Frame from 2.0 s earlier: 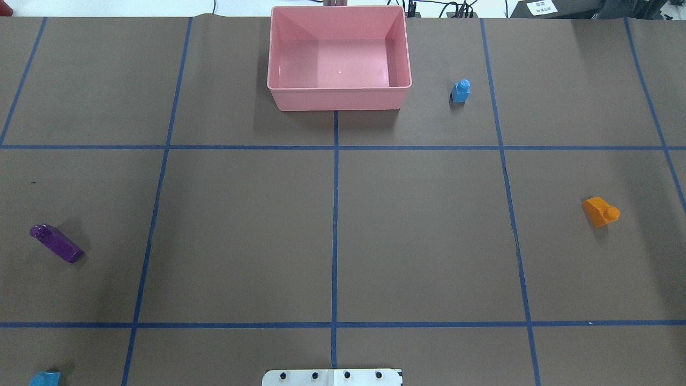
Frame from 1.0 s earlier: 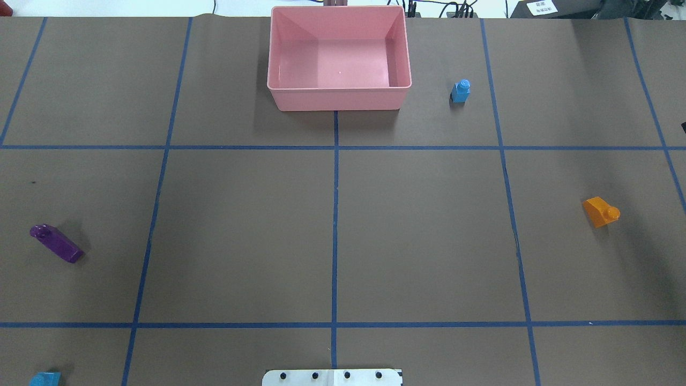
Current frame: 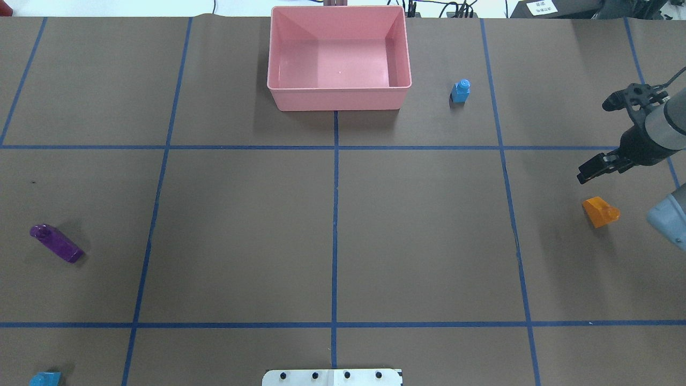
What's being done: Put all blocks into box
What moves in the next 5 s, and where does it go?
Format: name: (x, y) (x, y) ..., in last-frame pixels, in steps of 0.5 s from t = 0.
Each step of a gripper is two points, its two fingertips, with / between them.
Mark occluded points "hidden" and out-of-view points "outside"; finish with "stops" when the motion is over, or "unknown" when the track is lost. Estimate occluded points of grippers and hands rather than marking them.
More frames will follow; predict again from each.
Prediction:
orange block: (600, 211) (600, 211) (600, 211) (600, 211) (603, 206) (615, 185) (594, 152) (562, 116) (530, 81) (497, 49) (470, 24)
robot's left gripper: outside outside outside outside outside outside outside outside/(11, 191) outside/(1, 199) outside/(28, 210) (14, 242)/(59, 223)
robot's right gripper: (581, 179)/(617, 169) (585, 198)/(621, 189) (583, 221)/(618, 211) (589, 229)/(623, 219) (600, 223)/(613, 220) (612, 203)/(626, 201) (585, 170)/(599, 169) (553, 137)/(567, 137) (515, 96)/(530, 99) (480, 62)/(495, 66) (447, 33)/(463, 37)

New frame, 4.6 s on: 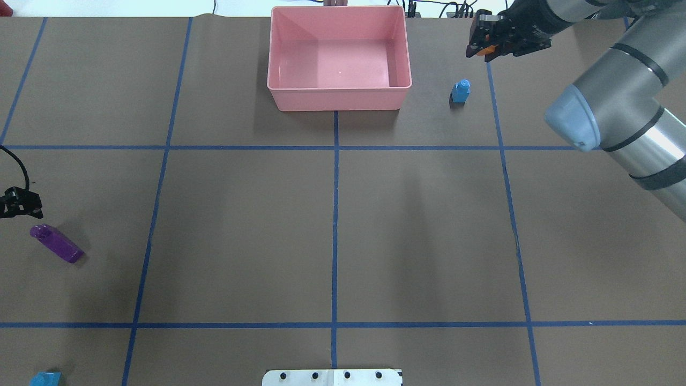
orange block: (489, 42) (463, 18) (451, 7) (444, 3) (438, 1) (419, 1) (393, 6) (372, 15) (358, 39) (352, 54) (352, 54)
purple block: (57, 243) (57, 243) (57, 243) (57, 243) (57, 244) (49, 256) (51, 256) (56, 242) (75, 216) (119, 172) (173, 122)
robot's left gripper: outside/(39, 215) (21, 244)/(65, 225) (32, 244)/(75, 225) (33, 245)/(75, 227) (34, 248)/(70, 232) (43, 252)/(60, 245) (49, 255)/(66, 247) (51, 238)/(67, 230) (68, 217)/(84, 208) (103, 171)/(117, 161) (166, 123)/(178, 109)
robot's right gripper: (469, 54)/(485, 57) (442, 27)/(458, 31) (431, 10)/(448, 14) (428, 7)/(445, 11) (424, 4)/(440, 8) (408, 2)/(424, 6) (383, 10)/(398, 12) (360, 24)/(374, 26) (353, 29)/(375, 31) (359, 14)/(398, 19) (418, 26)/(457, 28)

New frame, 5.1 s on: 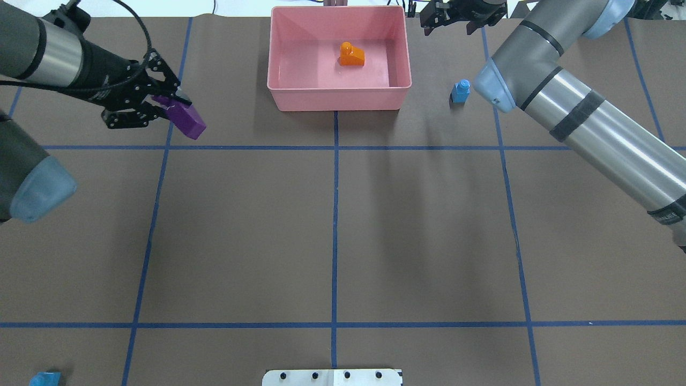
purple block: (181, 115) (251, 73) (311, 48) (330, 45) (328, 58) (326, 70) stops
small blue block: (460, 91) (460, 91) (460, 91) (460, 91) (460, 91) (460, 91) (460, 91) (461, 90) (467, 74) (463, 52) (435, 27)
robot's left gripper: (177, 117)/(188, 103) (250, 75)/(260, 60) (304, 51)/(313, 37) (320, 46)/(329, 33) (312, 51)/(321, 38) (311, 57)/(324, 39) (311, 59)/(334, 26) (310, 64)/(339, 32) (222, 116)/(262, 90) (131, 173)/(180, 156) (73, 211)/(128, 206)
robot's right gripper: (425, 30)/(464, 30) (451, 51)/(487, 44) (454, 65)/(489, 57) (455, 78)/(487, 68) (451, 84)/(483, 74) (441, 90)/(472, 80) (444, 90)/(473, 81) (454, 86)/(466, 82) (454, 75)/(466, 71) (466, 38)/(479, 36) (432, 5)/(446, 6)

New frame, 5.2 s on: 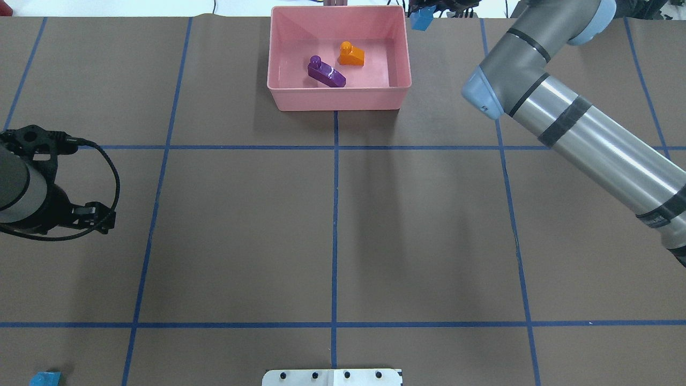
small blue block: (422, 17) (404, 44) (386, 72) (381, 80) stops
robot's left gripper: (50, 230)/(106, 229) (9, 268)/(66, 274) (7, 324)/(62, 327) (10, 355)/(61, 358) outside/(36, 377) outside outside outside outside outside outside
robot's right gripper: (413, 8)/(428, 9) (378, 23)/(393, 24) (369, 26)/(391, 28) (355, 14)/(394, 18) (366, 22)/(405, 26) (418, 33)/(457, 39) (467, 64)/(507, 69) (502, 83)/(542, 86) (544, 100)/(583, 101) (559, 101)/(598, 102) (594, 112)/(633, 112)

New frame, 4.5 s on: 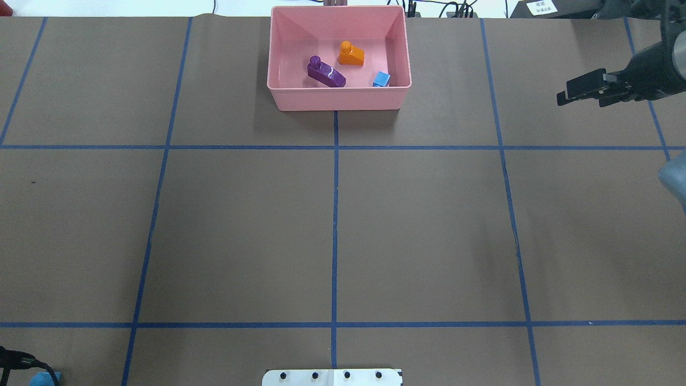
long blue block: (44, 382) (54, 382) (83, 377) (130, 366) (170, 344) (204, 312) (223, 286) (237, 272) (243, 269) (252, 246) (256, 211)
robot's left gripper: outside outside outside (113, 385)/(129, 383) (176, 355)/(189, 350) (207, 322)/(219, 315) (226, 293)/(237, 286) (237, 279)/(248, 272) (242, 277)/(253, 270) (251, 262)/(261, 255) (256, 215)/(266, 206)
robot's right gripper: (559, 101)/(598, 102) (593, 112)/(632, 112) (656, 136)/outside (684, 159)/outside outside outside outside outside outside outside outside

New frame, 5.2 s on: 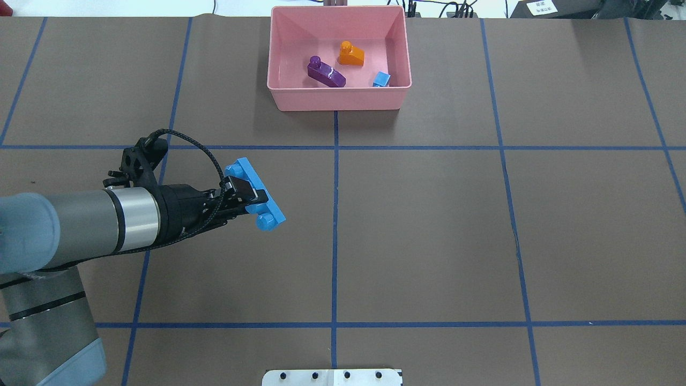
long blue block: (256, 194) (298, 167) (342, 124) (348, 57) (324, 42) hidden hidden hidden hidden hidden hidden
green block: hidden hidden hidden hidden hidden hidden hidden hidden (560, 38) (428, 14) (390, 15)
robot's left gripper: (257, 205)/(267, 196) (294, 179)/(305, 169) (342, 133)/(351, 121) (346, 61)/(353, 46) (319, 52)/(324, 38) (316, 66)/(329, 29) (301, 49)/(316, 8) (237, 42)/(264, 9) (157, 52)/(195, 37) (97, 83)/(139, 80) (70, 99)/(113, 99)
robot's right gripper: outside outside outside outside outside outside outside outside (558, 25)/(574, 22) (414, 8)/(430, 6) (371, 18)/(386, 15)

